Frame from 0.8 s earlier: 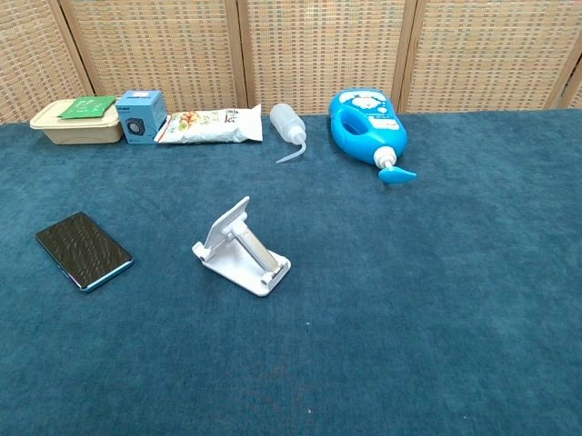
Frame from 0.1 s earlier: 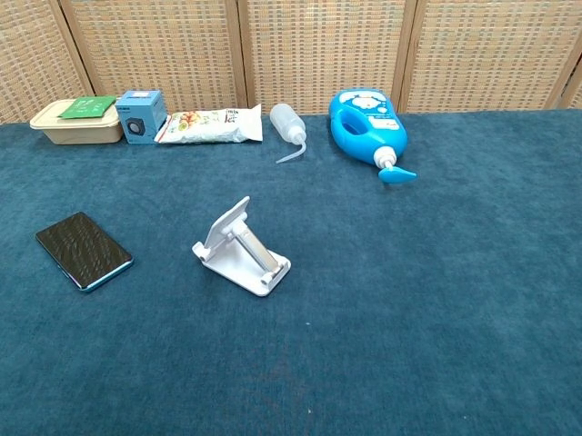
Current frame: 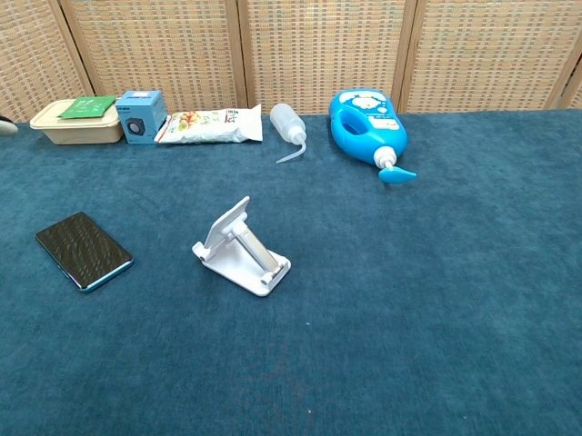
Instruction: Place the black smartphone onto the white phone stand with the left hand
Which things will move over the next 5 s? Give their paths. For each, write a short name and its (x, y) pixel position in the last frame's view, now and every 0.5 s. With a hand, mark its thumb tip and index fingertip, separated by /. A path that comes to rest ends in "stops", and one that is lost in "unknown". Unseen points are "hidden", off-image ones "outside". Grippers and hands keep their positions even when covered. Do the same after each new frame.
black smartphone: (84, 251) (84, 251) (84, 251) (78, 253) (109, 212) (162, 178) (196, 182) (215, 188) (227, 192) (230, 201) (231, 203)
left robot hand: (0, 200)/(15, 130) (48, 277)/(125, 209) (62, 294)/(137, 234) (66, 294)/(126, 248) (105, 248)/(154, 194) (162, 206)/(201, 144) (198, 197)/(232, 143) (215, 199)/(249, 147) (226, 198)/(259, 150) (229, 207)/(264, 158) (196, 174)/(231, 81)

